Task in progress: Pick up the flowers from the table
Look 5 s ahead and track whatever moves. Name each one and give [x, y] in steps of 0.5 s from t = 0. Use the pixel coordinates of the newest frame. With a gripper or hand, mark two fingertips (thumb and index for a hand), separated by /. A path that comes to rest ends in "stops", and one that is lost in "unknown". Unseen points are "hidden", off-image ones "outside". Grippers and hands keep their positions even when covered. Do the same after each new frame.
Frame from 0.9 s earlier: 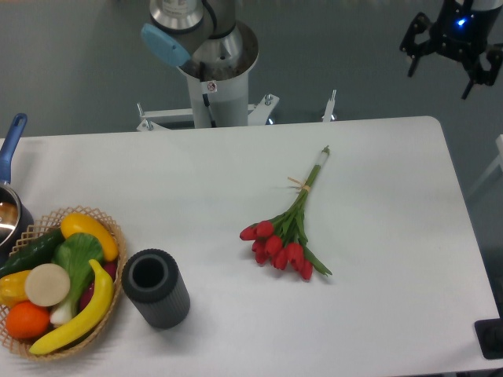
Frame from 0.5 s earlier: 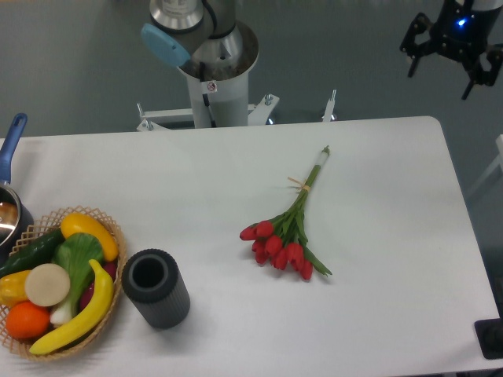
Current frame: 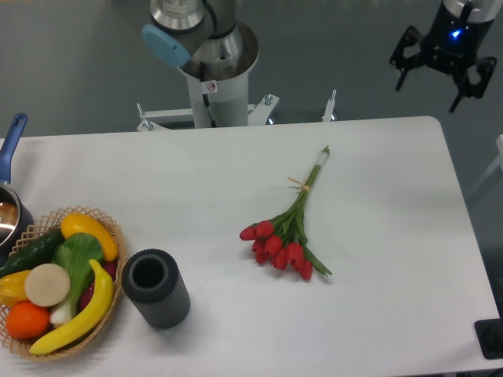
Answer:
dark grey cylindrical vase: [156, 288] [156, 288] [154, 287] [149, 279] [145, 264] stops
human hand: outside outside [174, 356]/[199, 321] [150, 332]/[180, 299] [149, 303]/[180, 276] outside outside outside outside outside outside
gripper: [448, 110]/[399, 90] [427, 125]/[379, 109] [375, 155]/[333, 136] [345, 184]/[307, 163] [334, 199]/[298, 179] [332, 205]/[296, 187] [318, 217]/[283, 198] [312, 216]/[278, 196] [311, 217]/[277, 197] [308, 218]/[280, 202] [300, 217]/[288, 210]

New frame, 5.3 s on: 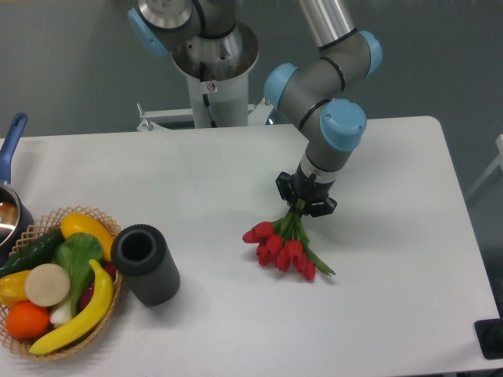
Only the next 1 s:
red tulip bouquet: [289, 234] [311, 233] [332, 232]
gripper: [299, 215]/[292, 212] [309, 215]/[303, 212] [339, 210]/[331, 207]

